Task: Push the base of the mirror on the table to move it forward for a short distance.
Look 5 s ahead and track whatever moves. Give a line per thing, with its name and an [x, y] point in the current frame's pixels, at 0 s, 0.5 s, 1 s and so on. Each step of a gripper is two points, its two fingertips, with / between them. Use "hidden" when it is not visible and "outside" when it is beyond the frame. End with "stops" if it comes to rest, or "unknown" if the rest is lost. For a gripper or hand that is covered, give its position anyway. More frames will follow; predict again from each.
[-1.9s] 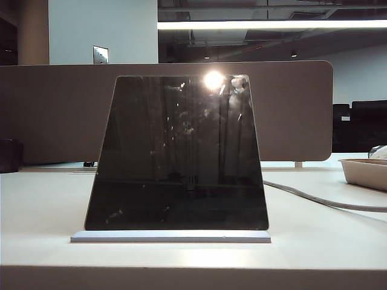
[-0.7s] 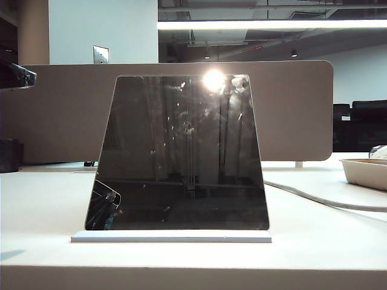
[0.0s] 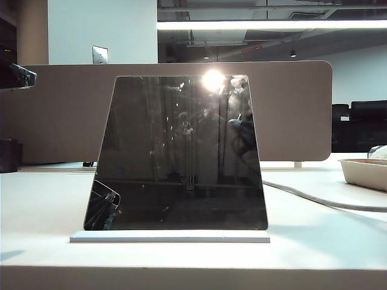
rectangular mirror with white base: [178, 163] [178, 163] [178, 163] [178, 163] [178, 163] [178, 163] [177, 162] [183, 158] [179, 154] [181, 151] [178, 148]
robot's left gripper: [37, 79]/[37, 79] [37, 79]/[37, 79] [37, 79]/[37, 79] [37, 79]/[37, 79] [37, 79]/[37, 79] [37, 79]/[37, 79] [37, 79]/[37, 79] [30, 81]/[30, 81] [27, 83]/[27, 83] [13, 87]/[13, 87] [12, 87]/[12, 87]
robot's right gripper: outside [161, 118]/[161, 118] [167, 195]/[167, 195] [184, 217]/[184, 217] [194, 235]/[194, 235] [186, 244]/[186, 244] [179, 241]/[179, 241] [198, 227]/[198, 227] [180, 223]/[180, 223] [200, 209]/[200, 209] [192, 200]/[192, 200]

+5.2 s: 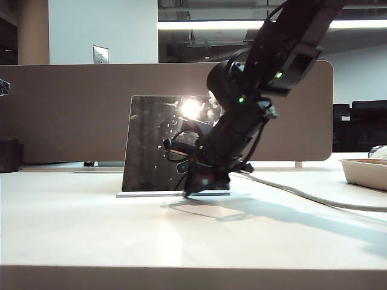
robot's left gripper: [9, 88]/[9, 88] [9, 88]/[9, 88] [9, 88]/[9, 88] outside outside outside stops
robot's right gripper: [186, 198]/[186, 198] [178, 195]/[178, 195] [157, 154]/[157, 154] outside outside outside outside outside outside outside outside

